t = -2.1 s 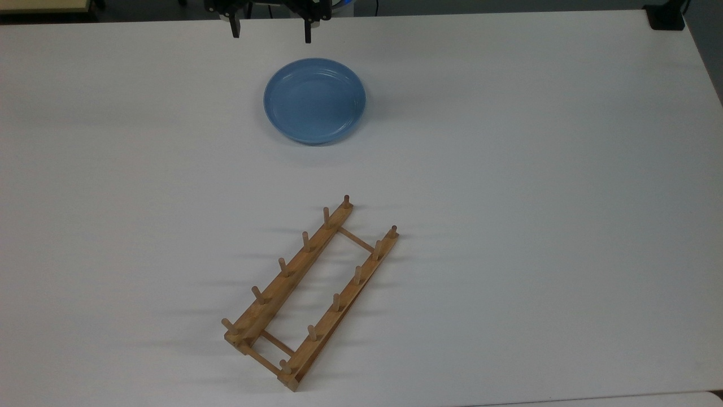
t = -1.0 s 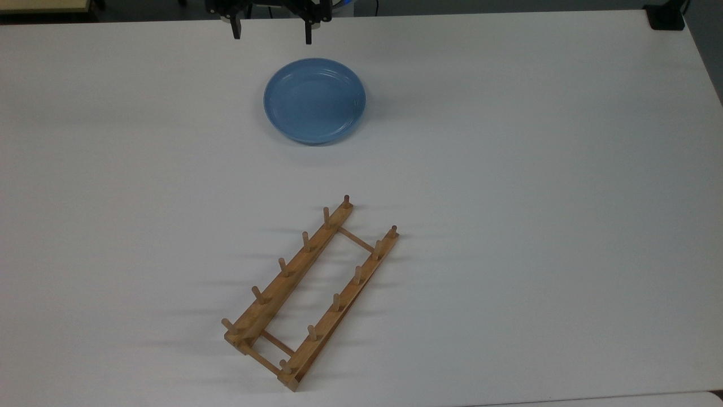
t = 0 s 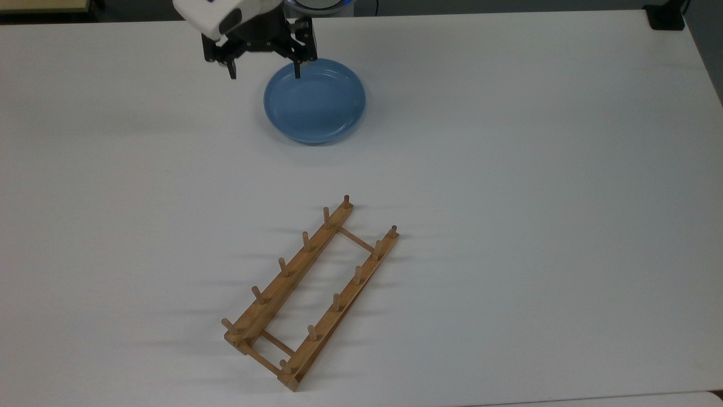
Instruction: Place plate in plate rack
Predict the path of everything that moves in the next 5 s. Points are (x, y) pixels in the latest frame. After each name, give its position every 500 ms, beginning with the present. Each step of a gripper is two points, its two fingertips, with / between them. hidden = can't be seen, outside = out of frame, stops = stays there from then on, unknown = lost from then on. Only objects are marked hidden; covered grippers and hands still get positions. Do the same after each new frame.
blue plate: (314, 101) (314, 101) (314, 101) (314, 101) (316, 101) (323, 116) (326, 123) (339, 124) (339, 148) (326, 198) (305, 208)
black two-finger gripper: (233, 78)/(297, 77) (247, 108)/(306, 103) (260, 128)/(308, 115) (267, 134)/(303, 118) (273, 134)/(296, 122) (277, 131)/(281, 129) (277, 136)/(282, 133) (278, 130)/(286, 128) (273, 140)/(281, 137) (256, 173)/(265, 172) (234, 172)/(244, 173)

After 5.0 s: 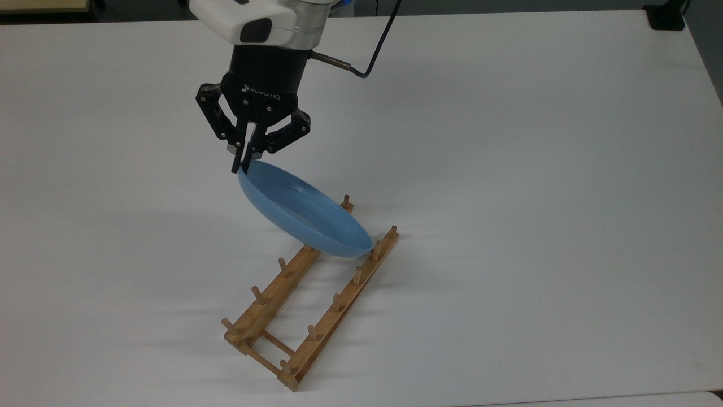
blue plate: (305, 208) (300, 246) (315, 256) (315, 255) (311, 252) (301, 258) (305, 260) stops
black two-finger gripper: (234, 172)/(244, 173) (227, 202)/(239, 202) (244, 221)/(254, 220) (245, 224)/(255, 222) (240, 218)/(250, 218) (234, 219)/(244, 219) (239, 221)/(250, 221) (242, 222)/(263, 226) (233, 218)/(277, 231) (237, 192)/(313, 216) (272, 149)/(343, 170)

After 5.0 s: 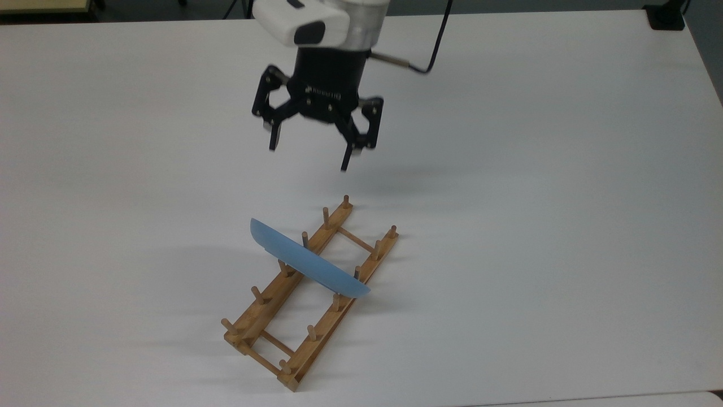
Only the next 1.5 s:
black two-finger gripper: (272, 149)/(343, 170) (276, 69)/(347, 75) (265, 45)/(336, 48) (254, 44)/(324, 51)

